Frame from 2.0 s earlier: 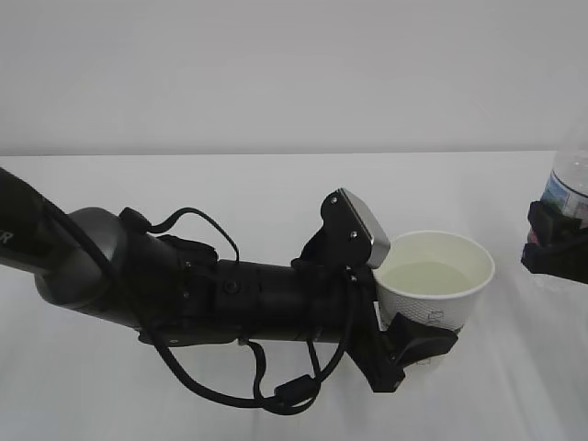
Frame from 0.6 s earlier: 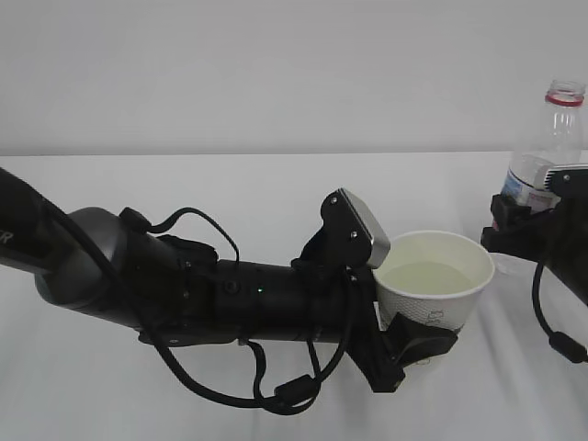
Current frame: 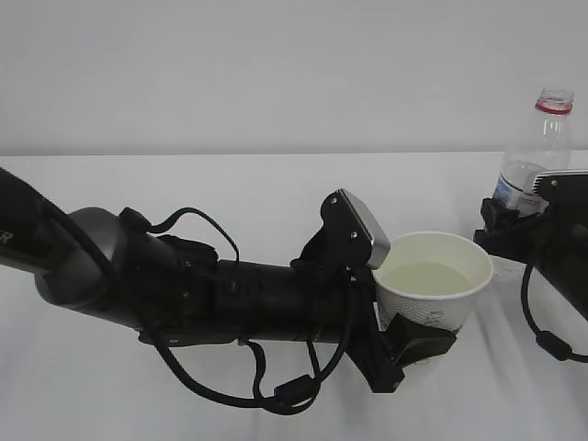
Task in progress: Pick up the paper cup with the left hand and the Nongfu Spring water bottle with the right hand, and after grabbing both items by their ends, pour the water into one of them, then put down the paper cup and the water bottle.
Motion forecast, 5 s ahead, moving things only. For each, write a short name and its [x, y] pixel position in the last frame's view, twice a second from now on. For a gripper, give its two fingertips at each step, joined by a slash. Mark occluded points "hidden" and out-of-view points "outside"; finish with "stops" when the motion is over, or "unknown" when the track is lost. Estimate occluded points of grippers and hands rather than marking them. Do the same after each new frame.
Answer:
white paper cup: [431, 296] [431, 296] [431, 296] [431, 296] [431, 296] [431, 296] [431, 296] [432, 293] [427, 281] [416, 266] [393, 248]
robot's left gripper: [410, 287]/[439, 326] [410, 287]/[439, 326] [410, 287]/[439, 326] [410, 287]/[439, 326] [410, 287]/[439, 326] [410, 287]/[439, 326] [410, 287]/[439, 326] [414, 285]/[443, 324] [409, 273]/[441, 308] [399, 261]/[432, 292] [380, 248]/[412, 274]
robot's right gripper: [487, 210]/[528, 207] [482, 212]/[530, 208] [482, 211]/[530, 209] [478, 206]/[530, 201] [482, 194]/[539, 190] [502, 189]/[563, 184] [525, 186]/outside [550, 170]/outside [579, 170]/outside outside outside

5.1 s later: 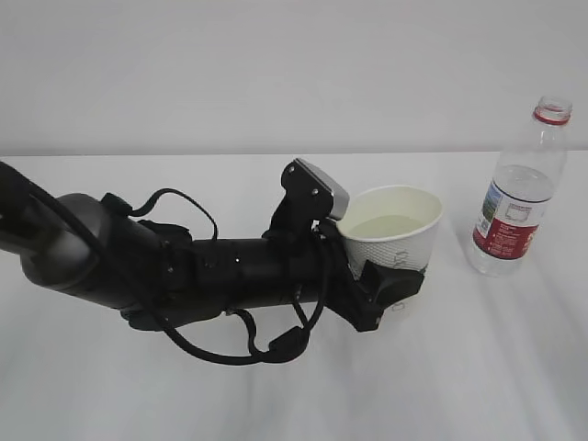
white paper cup: [389, 245] [343, 231] [303, 223] [272, 215] [241, 208] [207, 205] [175, 216] [145, 220] [143, 220] [139, 226] [139, 227]
robot's left gripper: [375, 244]/[406, 270] [341, 237]/[370, 258] [298, 220]/[325, 236] [267, 213]/[294, 227] [234, 210]/[264, 221] [201, 211]/[233, 217] [165, 224]/[200, 226] [135, 231]/[171, 229] [135, 231]/[170, 229] [129, 239]/[164, 238] [127, 239]/[167, 238]

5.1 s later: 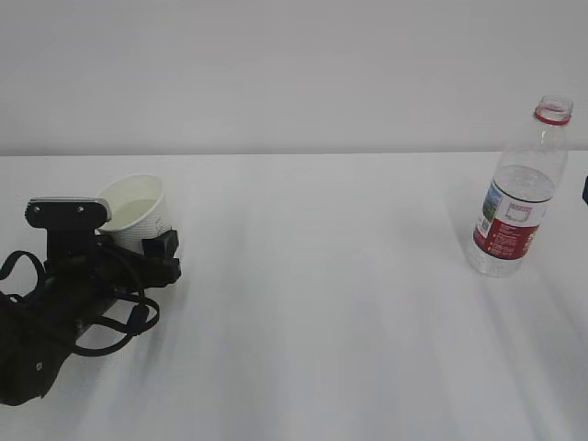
white paper cup: [139, 227] [139, 228] [139, 229] [140, 230] [140, 231] [139, 231] [146, 231] stops
robot's left gripper: [126, 239]/[168, 238] [125, 239]/[170, 238] [125, 239]/[170, 238] [123, 238]/[175, 237] [122, 240]/[174, 239] [117, 251]/[169, 251] [131, 255]/[182, 256] [114, 262]/[167, 262] [104, 265]/[155, 266] [108, 262]/[155, 263] [108, 226]/[156, 227]

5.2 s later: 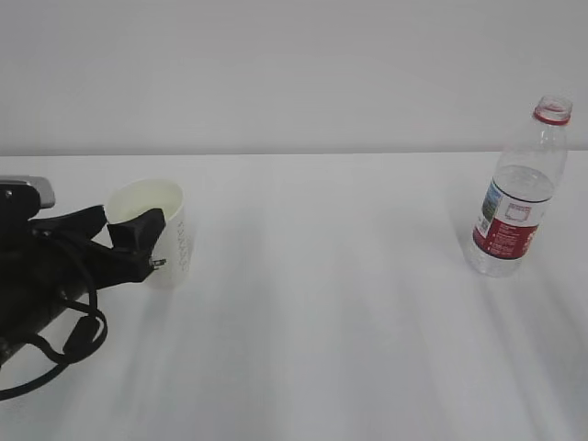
robot's left gripper: [103, 213]/[152, 213] [78, 160]/[128, 157] [61, 143]/[112, 137] [41, 125]/[92, 117] [14, 79]/[65, 67] [26, 9]/[81, 1] outside/[47, 10] outside outside outside outside

